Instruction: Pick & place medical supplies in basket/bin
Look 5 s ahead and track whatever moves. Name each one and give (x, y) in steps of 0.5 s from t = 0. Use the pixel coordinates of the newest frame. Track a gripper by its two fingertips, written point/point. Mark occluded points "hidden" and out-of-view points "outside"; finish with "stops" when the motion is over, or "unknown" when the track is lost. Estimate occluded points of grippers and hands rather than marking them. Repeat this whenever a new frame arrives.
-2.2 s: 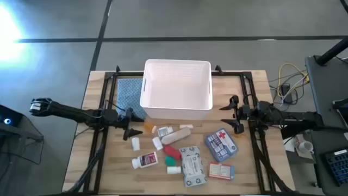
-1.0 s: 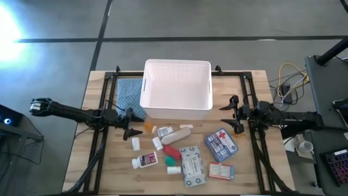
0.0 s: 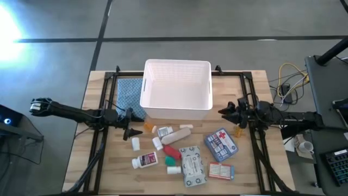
orange pill bottle: (238, 131) (238, 131) (238, 131) (238, 131) hidden hidden hidden hidden hidden (212, 91) hidden
robot's right gripper: (221, 115)/(218, 111) (220, 105)/(218, 105) (216, 118)/(215, 122) (223, 136)/(229, 137) (232, 134)/(240, 135) (235, 132)/(243, 134) (236, 132)/(243, 135) (230, 129)/(235, 130) (210, 108)/(214, 108) (192, 88)/(197, 86) (180, 89)/(188, 85)

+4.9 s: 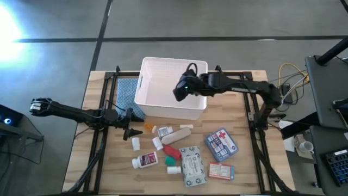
robot's left gripper: (144, 122)/(144, 132) (143, 125)/(145, 127) (145, 122)/(145, 128) (139, 119)/(139, 131) (144, 121)/(145, 133) (147, 122)/(145, 134) (149, 125)/(147, 137) (149, 126)/(149, 138) (148, 126)/(147, 138) (149, 128)/(149, 135) (151, 129)/(152, 135)
robot's right gripper: (181, 88)/(188, 84) (180, 87)/(191, 79) (183, 85)/(193, 77) (188, 86)/(196, 76) (192, 82)/(201, 71) (196, 82)/(205, 72) (196, 83)/(205, 73) stops

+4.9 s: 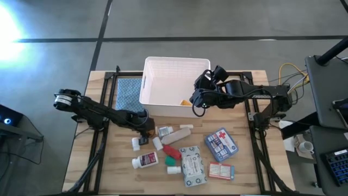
orange pill bottle: (152, 131) (145, 130) (147, 119) (154, 100) (165, 86) (172, 92) (173, 100) stops
robot's left gripper: (151, 129)/(152, 135) (150, 130)/(150, 135) (140, 127)/(140, 132) (144, 92)/(147, 96) (167, 85)/(169, 89) (167, 77)/(171, 87) (138, 92)/(144, 101) (123, 127)/(132, 130) (130, 137)/(140, 139) (132, 141)/(141, 143) (133, 140)/(138, 141)
robot's right gripper: (196, 85)/(205, 75) (196, 85)/(205, 75) (196, 85)/(205, 74) (194, 81)/(204, 71) (203, 77)/(215, 69) (211, 82)/(223, 74) (211, 84)/(223, 77) (215, 73)/(228, 70) (216, 72)/(229, 67) (218, 70)/(231, 64) (219, 69)/(232, 63)

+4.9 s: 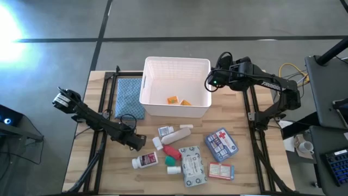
orange pill bottle: (186, 104) (186, 104) (186, 104) (193, 105) (195, 104) (196, 103) (190, 107) (186, 108) (187, 108) hidden hidden
orange pill bottle: (173, 100) (173, 100) (174, 100) (180, 103) (180, 103) (181, 103) (177, 106) stops
small white bottle: hidden (140, 123) (136, 77) (153, 95) (153, 96) (153, 97) (148, 102) stops
beige bandage roll: (176, 136) (176, 136) (176, 136) (176, 136) (176, 136) (176, 136) (176, 136) (176, 136) (175, 136) (171, 126) (172, 103)
robot's left gripper: (131, 140)/(138, 141) (139, 116)/(143, 117) (147, 74)/(151, 77) (162, 74)/(169, 82) (147, 87)/(152, 98) (140, 101)/(145, 111) (134, 105)/(139, 115) (133, 102)/(136, 113) (127, 105)/(129, 115) (125, 104)/(127, 114) (125, 102)/(127, 112)
robot's right gripper: (219, 69)/(232, 63) (220, 68)/(232, 62) (218, 69)/(230, 63) (215, 82)/(226, 74) (209, 121)/(216, 111) (194, 138)/(196, 126) (186, 141)/(186, 129) (180, 141)/(178, 130) (176, 142)/(176, 133) (178, 141)/(179, 138) (173, 95)/(176, 91)

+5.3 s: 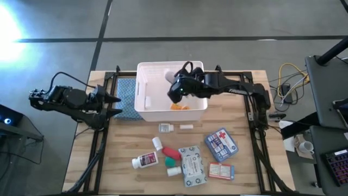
white plastic basket: (171, 91) (171, 91) (172, 90) (178, 88) (179, 87) stops
orange pill bottle: (186, 108) hidden (185, 107) (191, 102) (191, 102) (191, 102) (192, 101) (192, 99) (192, 99) (192, 99) hidden
orange pill bottle: (176, 107) (174, 108) (174, 107) (179, 103) (181, 101) (180, 103) (180, 102) (180, 100) (180, 100) (181, 100) hidden
small white bottle: (148, 102) (148, 102) (149, 102) (155, 99) stops
beige bandage roll: (178, 83) (176, 94) (177, 95) (181, 92) (183, 91) stops
thin white gauze roll: (186, 127) (186, 127) (186, 127) hidden (186, 127) hidden hidden hidden hidden (174, 97) (168, 84)
robot's left gripper: (125, 103)/(128, 112) (126, 113)/(130, 121) (139, 117)/(143, 125) (148, 111)/(152, 120) (138, 112)/(141, 121) (132, 107)/(135, 116) (131, 108)/(133, 116) (131, 106)/(134, 115) (130, 106)/(134, 114) (131, 106)/(134, 114) (133, 109)/(137, 116)
robot's right gripper: (175, 86)/(183, 80) (181, 108)/(188, 95) (189, 123)/(197, 111) (189, 136)/(195, 125) (190, 144)/(193, 132) (183, 134)/(187, 123) (186, 131)/(189, 123) (187, 130)/(188, 127) (182, 134)/(182, 133) (176, 93)/(177, 92) (175, 84)/(183, 78)

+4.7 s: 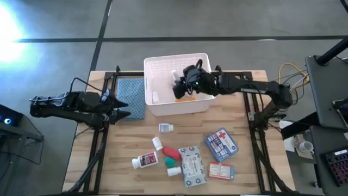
thin white gauze roll: (176, 76) (163, 90) (162, 89) (162, 89) (162, 89) (162, 89) (162, 89) (162, 89) hidden hidden (166, 90)
small white bottle: (157, 143) (157, 143) (157, 143) (157, 143) (157, 143) (157, 143) hidden hidden (167, 89) hidden (158, 81)
robot's left gripper: (131, 107)/(135, 115) (134, 112)/(139, 119) (150, 122)/(152, 132) (150, 135)/(157, 140) (161, 139)/(157, 151) (161, 139)/(154, 148) (160, 141)/(155, 146) (149, 137)/(148, 142) (163, 84)/(166, 90) (161, 68)/(167, 77) (160, 105)/(160, 116)
robot's right gripper: (175, 82)/(179, 79) (173, 91)/(181, 82) (192, 115)/(202, 105) (208, 127)/(218, 118) (215, 128)/(221, 116) (217, 126)/(224, 115) (217, 126)/(224, 115) (213, 129)/(219, 118) (211, 120)/(216, 108) (214, 114)/(221, 103) (216, 111)/(224, 101)

